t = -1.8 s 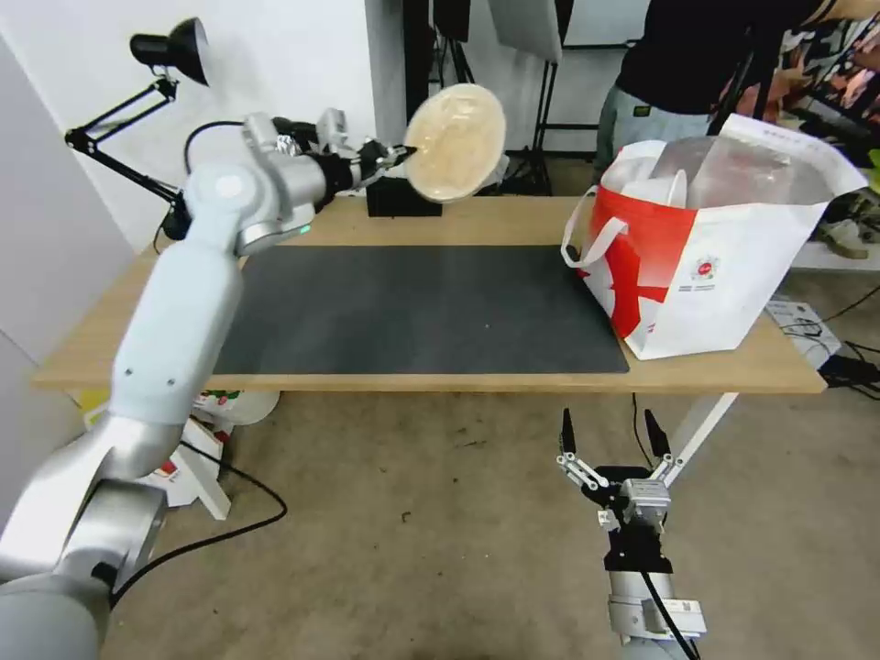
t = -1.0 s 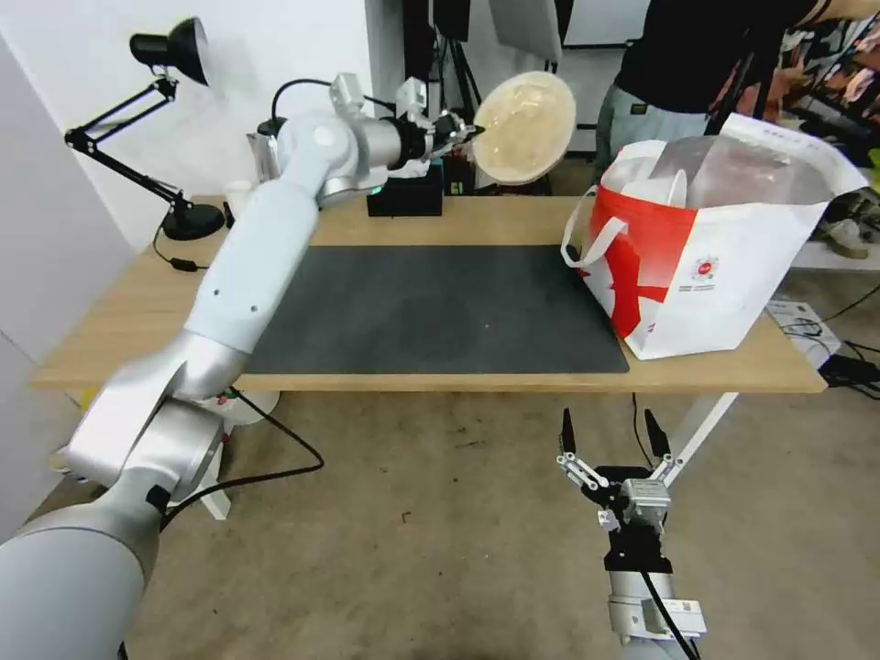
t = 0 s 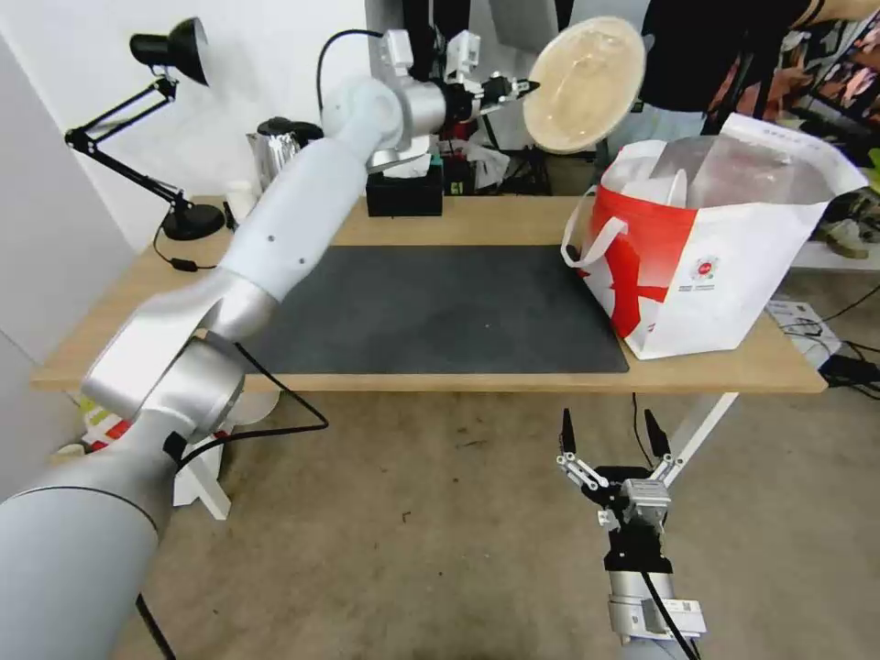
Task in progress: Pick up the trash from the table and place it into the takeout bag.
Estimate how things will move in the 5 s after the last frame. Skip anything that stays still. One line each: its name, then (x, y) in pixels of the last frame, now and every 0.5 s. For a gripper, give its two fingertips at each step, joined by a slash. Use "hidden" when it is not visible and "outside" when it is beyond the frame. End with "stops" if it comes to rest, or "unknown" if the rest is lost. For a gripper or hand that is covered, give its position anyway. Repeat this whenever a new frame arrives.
round beige plastic lid: (584, 84) (624, 92) (635, 102) (627, 114) (638, 118) (653, 119) (665, 106) (661, 113) (659, 142) (662, 161) (661, 167)
left gripper: (538, 82)/(540, 85) (577, 88)/(580, 90) (590, 97)/(593, 99) (585, 108)/(588, 110) (595, 110)/(598, 113) (609, 111)/(612, 113) (619, 99)/(621, 100) (616, 106)/(619, 107) (617, 133)/(619, 134) (621, 150)/(624, 152) (620, 148)/(635, 153)

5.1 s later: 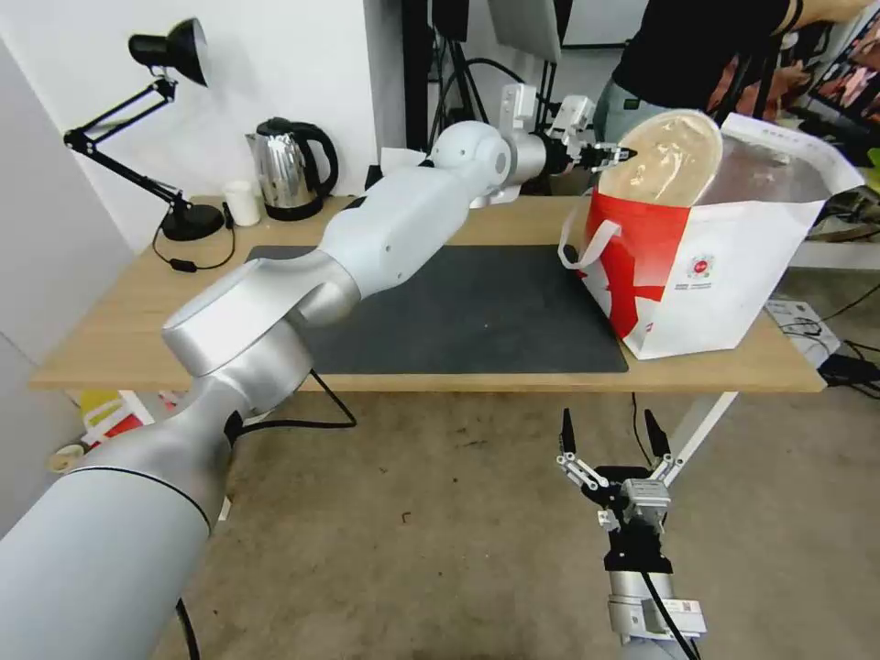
left gripper: (620, 147)/(638, 153) (615, 142)/(653, 153) (614, 138)/(661, 153) (617, 131)/(663, 147) (620, 121)/(662, 137) (565, 101)/(602, 115) (472, 74)/(503, 83) (353, 64)/(393, 68) (211, 103)/(281, 117) (144, 191)/(230, 198) (161, 295)/(255, 296)

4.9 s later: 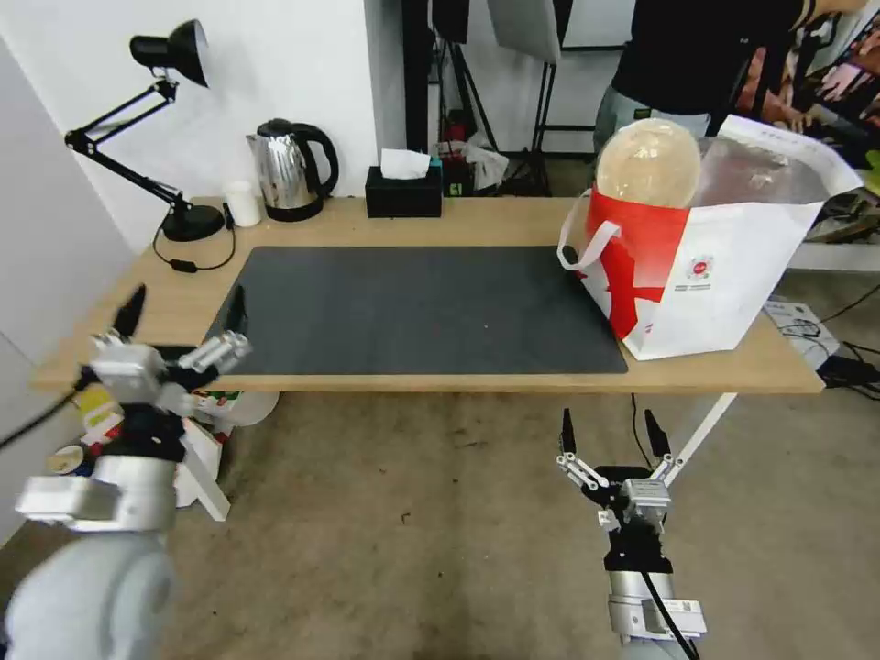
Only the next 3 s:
left gripper: (143, 283)/(241, 285) (231, 344)/(311, 344) (265, 379)/(338, 382) (253, 411)/(325, 410) (245, 429)/(317, 424) (241, 418)/(313, 412) (242, 414)/(313, 410)

